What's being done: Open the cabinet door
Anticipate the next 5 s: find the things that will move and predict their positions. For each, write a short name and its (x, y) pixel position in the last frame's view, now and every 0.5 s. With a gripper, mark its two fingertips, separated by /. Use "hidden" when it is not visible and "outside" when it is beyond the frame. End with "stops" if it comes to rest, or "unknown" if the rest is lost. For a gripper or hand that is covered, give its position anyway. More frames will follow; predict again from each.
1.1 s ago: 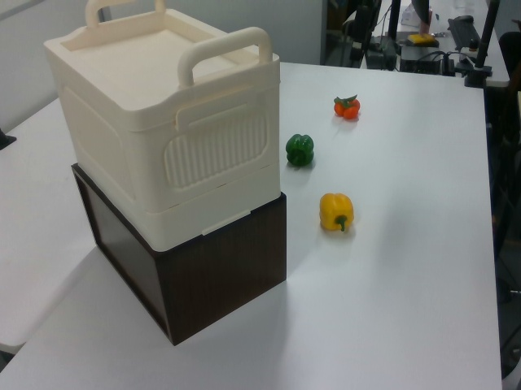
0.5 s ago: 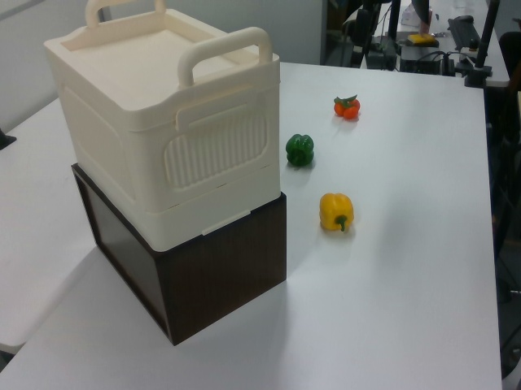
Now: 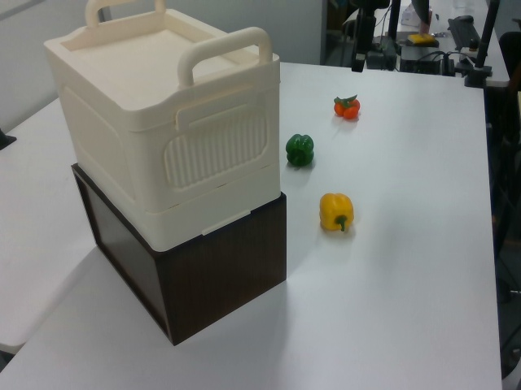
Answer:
cream cabinet door: hidden hidden hidden hidden hidden hidden hidden (239, 97) (244, 95) (251, 90) (255, 86)
gripper: (356, 61)/(357, 73) (335, 72)/(345, 80) (311, 85)/(321, 92) (296, 93)/(305, 98) (274, 101)/(283, 107) (261, 105)/(270, 111) (263, 107)/(268, 111) (271, 106)/(276, 110) (288, 100)/(294, 103) (308, 87)/(313, 89) (320, 89)/(324, 91)

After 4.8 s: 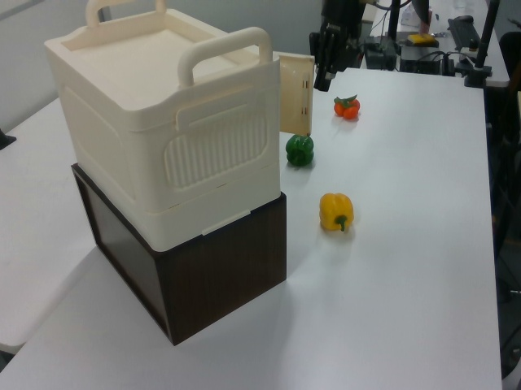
cream cabinet door: (255, 87) (256, 85) (257, 83) (257, 82) (257, 78) (253, 69) (249, 66) stops
gripper: (319, 90)/(323, 92) (322, 82)/(333, 87) (319, 73)/(340, 83) (302, 67)/(315, 79) (303, 62)/(313, 74) (290, 47)/(295, 61) (279, 34)/(280, 52) (280, 21)/(279, 38) (301, 7)/(301, 23) (374, 12)/(379, 21) (389, 23)/(381, 29)

